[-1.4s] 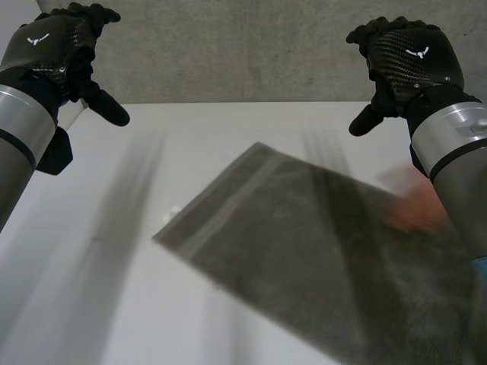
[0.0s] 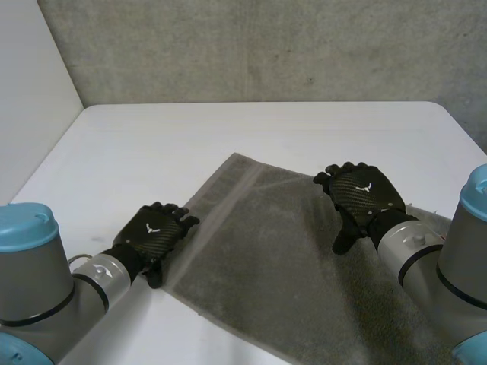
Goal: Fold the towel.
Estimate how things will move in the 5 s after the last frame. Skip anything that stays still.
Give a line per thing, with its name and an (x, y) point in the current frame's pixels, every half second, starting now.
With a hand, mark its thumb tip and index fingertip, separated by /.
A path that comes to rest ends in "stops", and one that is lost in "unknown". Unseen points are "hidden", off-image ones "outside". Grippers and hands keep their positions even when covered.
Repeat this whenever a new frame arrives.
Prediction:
grey towel: (320, 268) (325, 264) (330, 259) (324, 255) (302, 249) (284, 244) (282, 241) (280, 235) (280, 240) (274, 122) (256, 124)
left robot hand: (155, 285)/(198, 221) (160, 256)/(191, 210) (166, 226)/(184, 199) (156, 205)/(166, 190) (124, 195)/(129, 182) (98, 188)/(101, 175) (99, 190)/(101, 177) (100, 192)/(103, 179) (118, 249)/(126, 232) outside (138, 201)/(143, 182)
right robot hand: (337, 251)/(315, 180) (337, 254)/(315, 183) (337, 256)/(315, 186) (327, 276)/(303, 211) (303, 323)/(274, 268) (286, 356)/(255, 311) (300, 332)/(277, 298) (314, 308)/(301, 287) (382, 263)/(365, 240) outside (365, 203)/(352, 185)

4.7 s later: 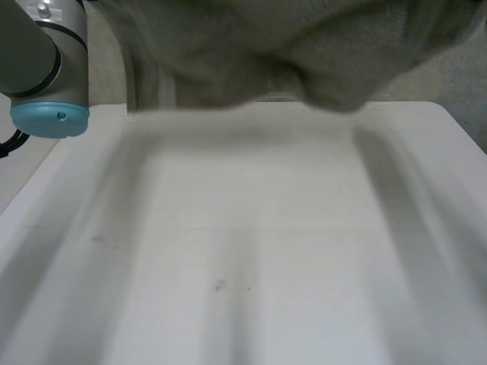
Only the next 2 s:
grey towel: (270, 42) (247, 179) (249, 201) (248, 207) (248, 200)
left robot hand: outside (138, 201)/(143, 182) (114, 226)/(120, 210) (122, 203)/(131, 173) (135, 189)/(148, 138)
right robot hand: outside (365, 203)/(352, 185) (382, 206)/(368, 188) (367, 179)/(350, 152) (360, 171)/(340, 128)

